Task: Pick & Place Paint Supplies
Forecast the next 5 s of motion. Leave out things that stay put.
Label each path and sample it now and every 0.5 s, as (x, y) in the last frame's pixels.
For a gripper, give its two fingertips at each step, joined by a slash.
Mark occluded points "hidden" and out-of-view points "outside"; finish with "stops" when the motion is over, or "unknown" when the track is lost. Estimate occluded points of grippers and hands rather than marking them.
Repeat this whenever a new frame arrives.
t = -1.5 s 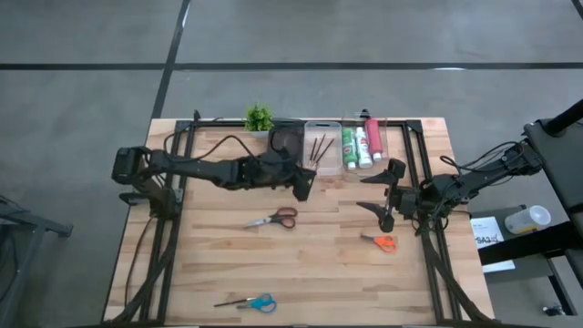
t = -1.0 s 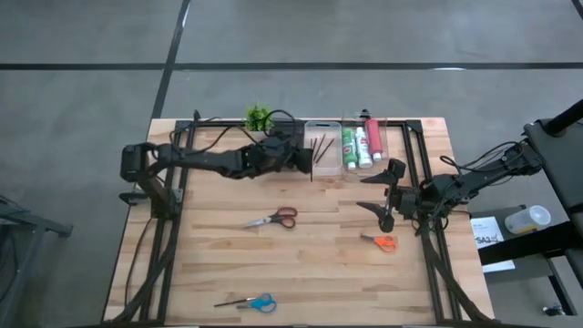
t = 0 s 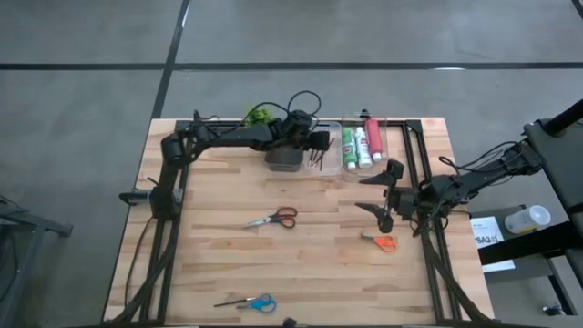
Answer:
robot's left gripper: (322, 138)/(323, 138) (313, 141)/(316, 140) (313, 141)/(317, 141) (317, 146)/(321, 147) (288, 196)/(291, 202) (252, 270)/(254, 276) (230, 287)/(233, 292) (227, 297)/(229, 302) (227, 300)/(228, 305) (226, 295)/(227, 301) (234, 295)/(234, 301)

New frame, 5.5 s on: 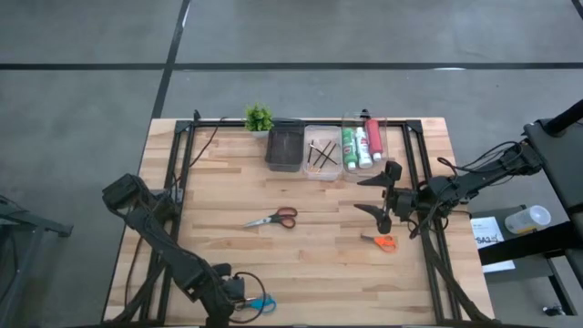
black paintbrush with pale bristles: (235, 302) (235, 302) (235, 301) (220, 261) (209, 242) hidden hidden hidden hidden (195, 222) (194, 224)
robot's left gripper: (230, 304)/(229, 310) (227, 303)/(226, 309) (237, 305)/(237, 311) (235, 300)/(235, 306) (219, 280)/(220, 286) (194, 250)/(198, 254) (199, 239)/(203, 242) (209, 226)/(214, 228) (214, 218)/(219, 221) (192, 218)/(197, 219) (194, 214)/(199, 213)

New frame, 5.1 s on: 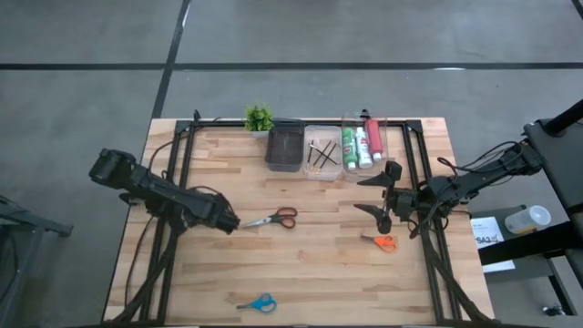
black paintbrush with pale bristles: (194, 224) (197, 227) (198, 228) (199, 229) (200, 230) (202, 232) stops
robot's left gripper: (195, 216)/(200, 213) (194, 214)/(198, 211) (192, 214)/(196, 211) (197, 215)/(201, 211) (208, 212)/(213, 209) (210, 209)/(215, 210) (210, 216)/(215, 219) (212, 219)/(216, 222) (211, 219)/(215, 223) (213, 220)/(217, 223) (223, 221)/(227, 224)

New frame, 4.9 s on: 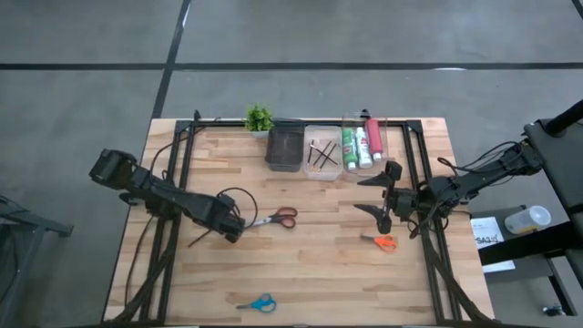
black paintbrush with pale bristles: (205, 234) (206, 236) (207, 238) (207, 241) (207, 241) (208, 243) stops
robot's left gripper: (221, 221)/(225, 224) (222, 222)/(226, 225) (220, 230)/(223, 234) stops

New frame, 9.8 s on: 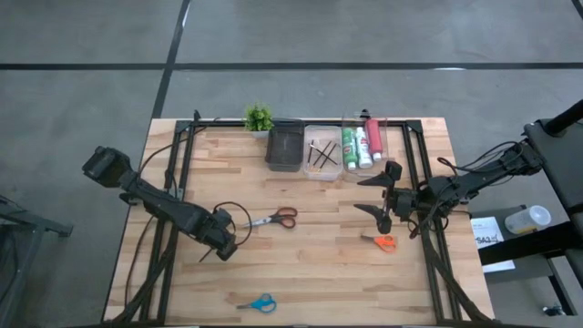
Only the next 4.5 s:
robot's left gripper: (220, 240)/(220, 240) (220, 239)/(220, 239) (218, 237)/(222, 241) (214, 249)/(219, 254) (204, 255)/(209, 259) (204, 252)/(210, 257) (204, 254)/(210, 259) (204, 255)/(210, 259) stops

